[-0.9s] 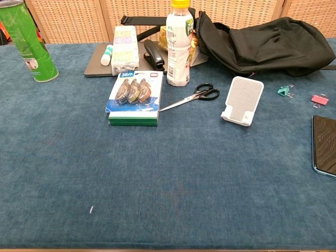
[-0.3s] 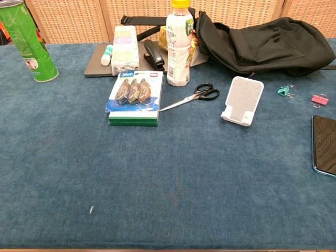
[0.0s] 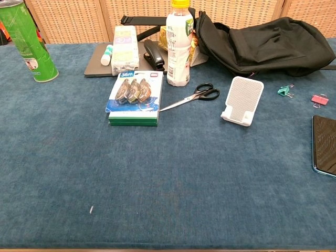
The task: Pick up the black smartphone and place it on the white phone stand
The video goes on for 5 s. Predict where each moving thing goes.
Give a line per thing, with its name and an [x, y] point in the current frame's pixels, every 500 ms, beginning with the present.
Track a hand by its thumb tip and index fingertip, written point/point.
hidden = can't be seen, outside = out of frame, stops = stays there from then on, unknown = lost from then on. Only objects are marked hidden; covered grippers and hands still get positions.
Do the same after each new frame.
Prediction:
black smartphone: [333, 147] [333, 147] [333, 147] [333, 147] [333, 147] [332, 139] [335, 93] [316, 56] [286, 36] [255, 48] [253, 51]
five-fingered robot hand: outside [335, 113]/[323, 98] [335, 112]/[322, 97] [335, 117]/[315, 104] [335, 122]/[307, 112] [335, 125]/[314, 116] [335, 84]/[325, 72] [335, 46]/[303, 33] [310, 27]/[271, 16] [278, 39]/[235, 31] [271, 36]/[232, 36]

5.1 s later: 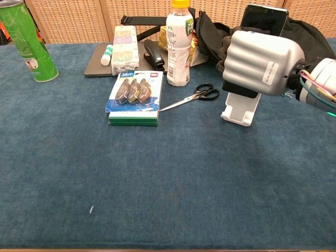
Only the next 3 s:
black smartphone: [253, 51] [249, 67] [248, 78] [248, 82] [251, 83] stops
five-fingered robot hand: [270, 36]/[232, 37] [258, 50]/[228, 55] [256, 62]/[227, 68] [254, 67]/[224, 74] [253, 69]/[215, 74] [249, 50]/[208, 54] [294, 49]/[247, 0]

